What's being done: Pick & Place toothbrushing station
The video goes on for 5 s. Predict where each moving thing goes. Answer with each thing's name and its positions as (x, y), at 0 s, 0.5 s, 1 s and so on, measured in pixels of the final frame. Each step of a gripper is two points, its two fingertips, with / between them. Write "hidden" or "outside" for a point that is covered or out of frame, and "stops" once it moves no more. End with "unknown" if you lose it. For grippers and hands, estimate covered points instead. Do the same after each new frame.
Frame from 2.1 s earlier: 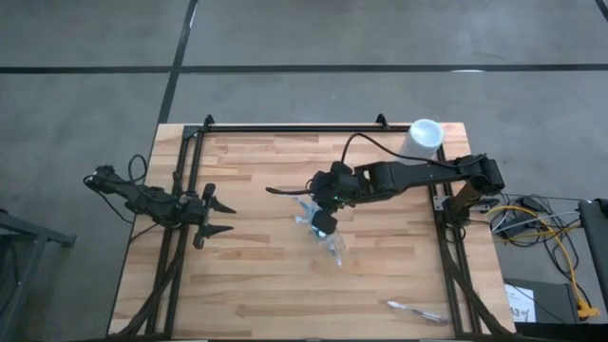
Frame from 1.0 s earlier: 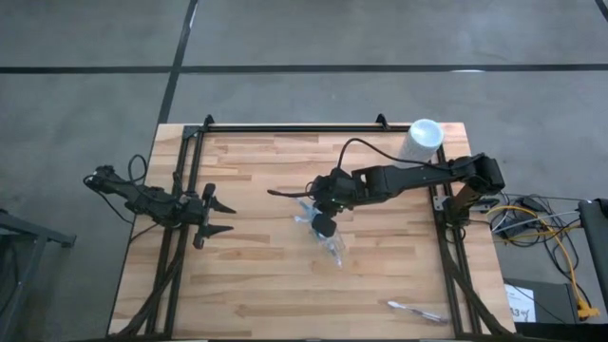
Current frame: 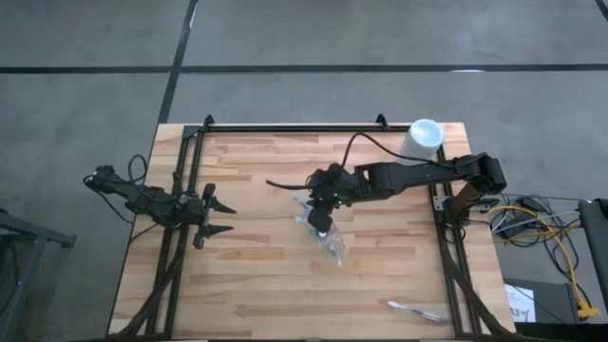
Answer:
robot's right gripper: (308, 203)/(311, 198) (309, 191)/(311, 186) (334, 188)/(337, 180) (374, 209)/(377, 202) (383, 229)/(386, 221) (389, 247)/(391, 240) (388, 256)/(390, 249) (398, 278)/(401, 269) (399, 299)/(402, 290) (396, 304)/(396, 295) (393, 308)/(392, 298)

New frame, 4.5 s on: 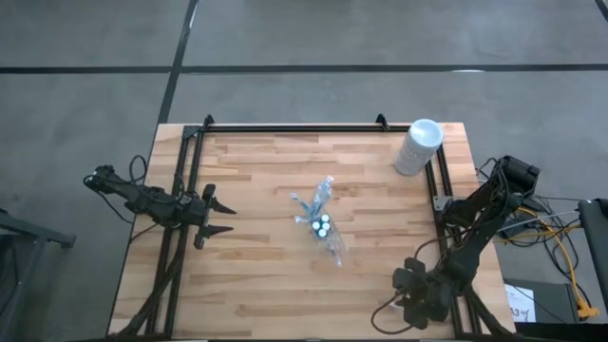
purple toothbrush in clear wrapper: (418, 313) (418, 313) (418, 313) (418, 313) (418, 313) (418, 313) (418, 312) (418, 312) hidden (376, 255) (354, 231)
robot's right gripper: (396, 304)/(396, 295) (393, 308)/(392, 298) (388, 313)/(387, 302) (385, 312)/(385, 302) (388, 308)/(389, 298) (388, 310)/(389, 300) (388, 310)/(389, 301) (390, 306)/(390, 303) (383, 292)/(384, 289) (375, 250)/(375, 247) (354, 223)/(355, 220)

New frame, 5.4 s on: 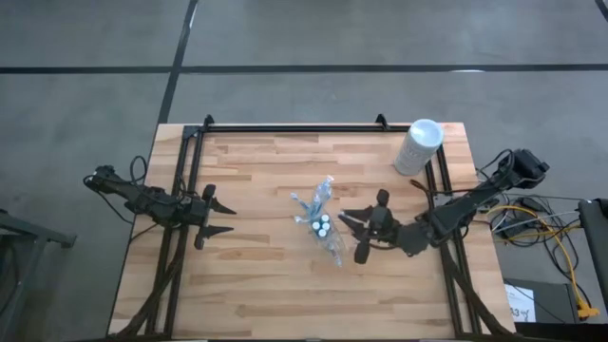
purple toothbrush in clear wrapper: (341, 224) (330, 227) (323, 231) (321, 235) (318, 239) stops
robot's right gripper: (341, 216)/(342, 213) (328, 218)/(329, 215) (319, 224)/(320, 221) (314, 230)/(316, 227) (314, 231)/(317, 225) (318, 219)/(322, 213) (336, 208)/(341, 201) (361, 209)/(365, 201) (378, 213)/(380, 203) (407, 214)/(407, 206) (418, 217)/(416, 210)

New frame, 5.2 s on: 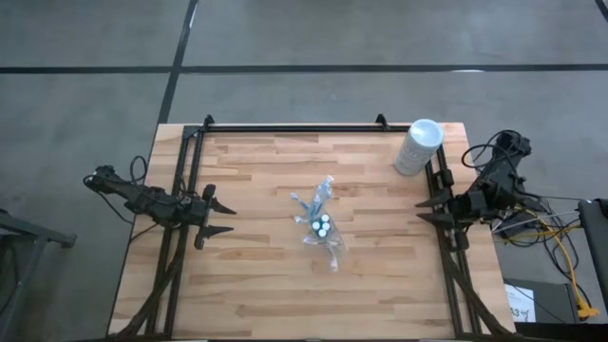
robot's right gripper: (417, 216)/(416, 209) (400, 186)/(401, 180) (387, 194)/(387, 188) (382, 202)/(381, 197) (377, 204)/(377, 199) (383, 195)/(382, 189) (390, 194)/(390, 188) (384, 198)/(384, 193) stops

